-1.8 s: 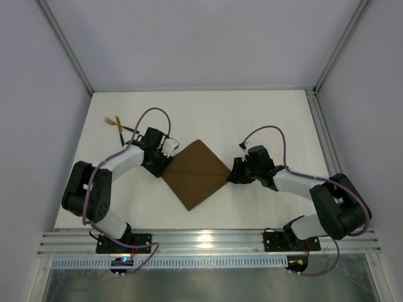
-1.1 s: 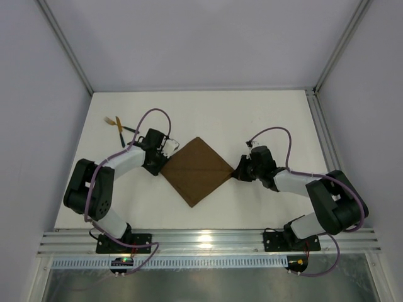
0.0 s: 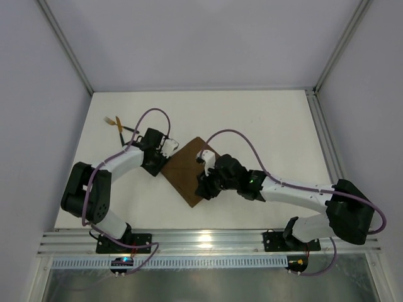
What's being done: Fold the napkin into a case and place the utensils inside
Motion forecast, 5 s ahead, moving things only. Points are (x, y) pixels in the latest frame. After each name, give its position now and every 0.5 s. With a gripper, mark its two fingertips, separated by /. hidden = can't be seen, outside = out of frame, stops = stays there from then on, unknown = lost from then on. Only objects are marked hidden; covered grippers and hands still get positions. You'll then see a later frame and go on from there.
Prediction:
brown napkin: (196, 171) (196, 171) (196, 171) (196, 171) (195, 172) (195, 172) (195, 172) (194, 169) (190, 164) (188, 161) (188, 160)
robot's left gripper: (153, 171)/(157, 174) (151, 170)/(155, 173) (151, 170)/(155, 173) (150, 170)/(154, 173) (148, 168)/(152, 171) (148, 161)/(160, 170) (154, 164)/(164, 170) (154, 170)/(161, 174) (147, 164)/(158, 172) (188, 176)/(190, 192) (192, 180)/(193, 188)
robot's right gripper: (196, 192)/(200, 187) (196, 207)/(199, 198) (197, 203)/(198, 201) (193, 201)/(193, 201) (190, 206)/(191, 203) (190, 207)/(194, 196) (223, 189)/(234, 187) (225, 175)/(231, 177) (214, 144)/(221, 146) (224, 160)/(232, 160) (224, 165)/(230, 163)

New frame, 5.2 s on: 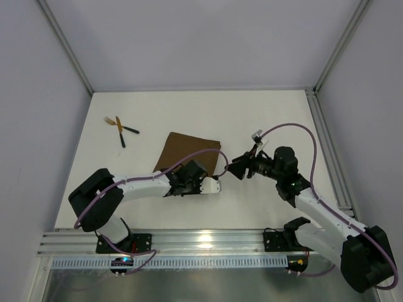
brown napkin: (188, 160) (189, 159) (189, 159) (189, 159) (189, 160) (189, 161) (189, 162) (190, 159) (189, 158) (188, 157) (162, 162)
robot's left gripper: (190, 185)/(191, 186) (190, 178)/(190, 178) (190, 178)/(190, 178) (190, 180)/(190, 180) (191, 180)/(191, 180) (189, 177)/(191, 183) (182, 170)/(188, 187) (174, 169)/(181, 183) (162, 173)/(166, 180) (160, 171)/(160, 171) (128, 136)/(128, 136)
robot's right gripper: (225, 167)/(232, 161) (234, 170)/(242, 157) (216, 201)/(217, 184) (209, 191)/(212, 174) (200, 185)/(203, 173) (201, 182)/(201, 182) (204, 174)/(205, 173) (203, 171)/(203, 171) (204, 171)/(204, 170) (203, 170)/(203, 170) (167, 162)/(167, 162)

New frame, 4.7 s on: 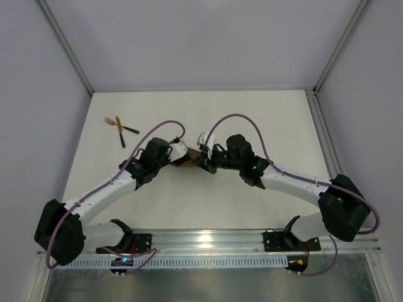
brown napkin: (188, 157) (138, 166) (155, 171) (172, 175) (187, 179) (187, 178) (188, 176) (190, 175) (192, 176) stops
robot's left gripper: (153, 155)/(153, 155) (112, 134)/(112, 134) (137, 134)/(137, 134) (185, 147)/(185, 147) (194, 131)/(202, 149) (177, 195)/(178, 209) (185, 210)/(182, 224) (176, 205)/(175, 217) (170, 203)/(168, 216) (171, 194)/(172, 212) (175, 185)/(179, 200)
robot's right gripper: (192, 163)/(192, 162) (142, 170)/(142, 170) (152, 171)/(152, 171) (201, 182)/(201, 182) (213, 187)/(214, 187) (215, 189)/(215, 190) (216, 189)/(216, 189) (218, 188)/(218, 188) (216, 191)/(222, 192) (226, 158)/(238, 157) (207, 149)/(216, 146)

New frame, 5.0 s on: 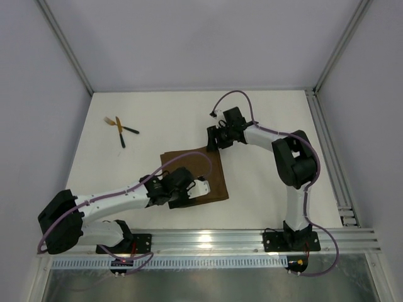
brown napkin: (194, 177) (195, 178) (200, 184) (204, 190) (205, 192) (205, 192) (206, 191) (212, 183) stops
robot's left gripper: (176, 185)/(179, 199) (175, 195)/(176, 203) (171, 202)/(171, 208) (170, 204)/(170, 205) (169, 190)/(167, 205) (158, 201)/(158, 208) (165, 191)/(166, 195) (178, 157)/(180, 160) (177, 169)/(182, 183) (187, 203)/(186, 218) (188, 208)/(188, 210)
robot's right gripper: (207, 150)/(216, 148) (212, 152)/(213, 152) (223, 161)/(223, 161) (231, 177)/(231, 177) (234, 184)/(242, 182) (221, 164)/(223, 163) (222, 175)/(223, 175) (228, 180)/(232, 179) (238, 195)/(246, 194) (240, 197)/(248, 197) (245, 199)/(245, 199)

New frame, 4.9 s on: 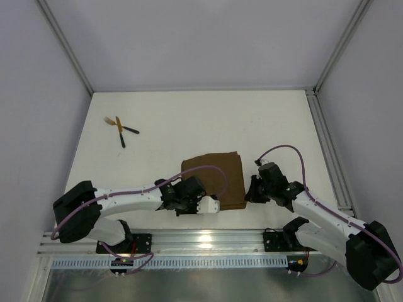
robot's left gripper: (189, 207)/(189, 210) (186, 210)/(186, 210) (182, 207)/(182, 215) (180, 165)/(189, 182) (175, 160)/(188, 168) (183, 166)/(190, 170) (187, 171)/(187, 171) (189, 165)/(189, 165) (185, 173)/(185, 174) (185, 172)/(185, 172) (181, 168)/(181, 168)
robot's right gripper: (246, 198)/(246, 198) (240, 200)/(240, 200) (240, 207)/(245, 208) (237, 176)/(240, 176) (225, 171)/(225, 171) (220, 177)/(220, 177) (214, 178)/(214, 178) (212, 172)/(212, 172) (222, 163)/(227, 164) (230, 133)/(238, 131) (233, 150)/(238, 139)

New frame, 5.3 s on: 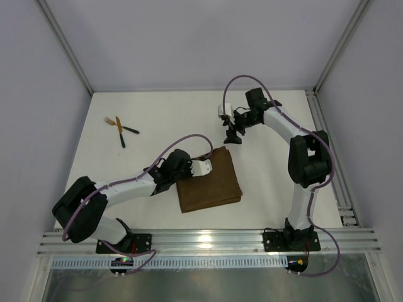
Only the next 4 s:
brown napkin: (209, 181) (209, 181) (210, 181) (209, 180) (209, 179) (208, 183) (207, 187) (204, 192) (201, 196)
robot's left gripper: (184, 165)/(184, 165) (187, 164)/(187, 165) (187, 165)/(187, 165) (187, 164)/(188, 164) (188, 158)/(188, 158) (188, 159)/(188, 159) (182, 161)/(186, 169) (175, 163)/(181, 174) (174, 163)/(180, 173)
robot's right gripper: (224, 143)/(223, 127) (228, 160)/(227, 146) (223, 157)/(223, 145) (222, 159)/(222, 150) (222, 157)/(222, 155) (230, 163)/(230, 163) (230, 167)/(230, 167) (224, 170)/(224, 170) (220, 183)/(220, 183)

